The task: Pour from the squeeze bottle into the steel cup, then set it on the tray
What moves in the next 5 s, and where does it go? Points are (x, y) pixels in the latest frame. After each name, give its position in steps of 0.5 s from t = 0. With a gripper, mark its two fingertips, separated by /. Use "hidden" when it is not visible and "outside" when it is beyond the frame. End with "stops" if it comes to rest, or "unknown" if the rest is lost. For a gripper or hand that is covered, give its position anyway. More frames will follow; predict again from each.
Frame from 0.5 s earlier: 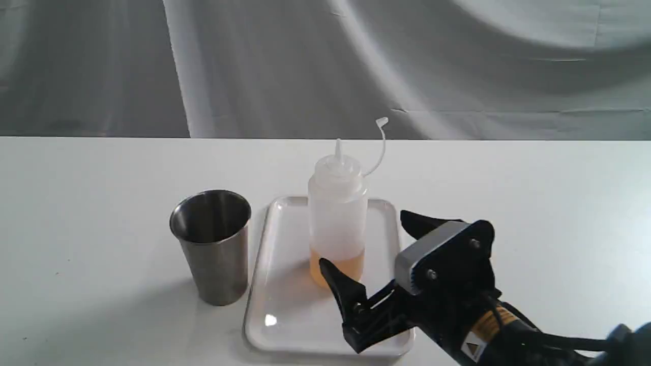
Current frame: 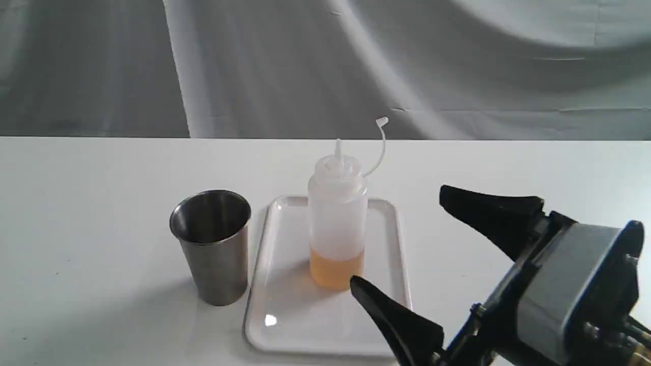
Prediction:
robot's right gripper: (359, 278)/(443, 195) (461, 298)/(557, 183) (627, 334)/outside outside outside outside outside outside outside outside outside

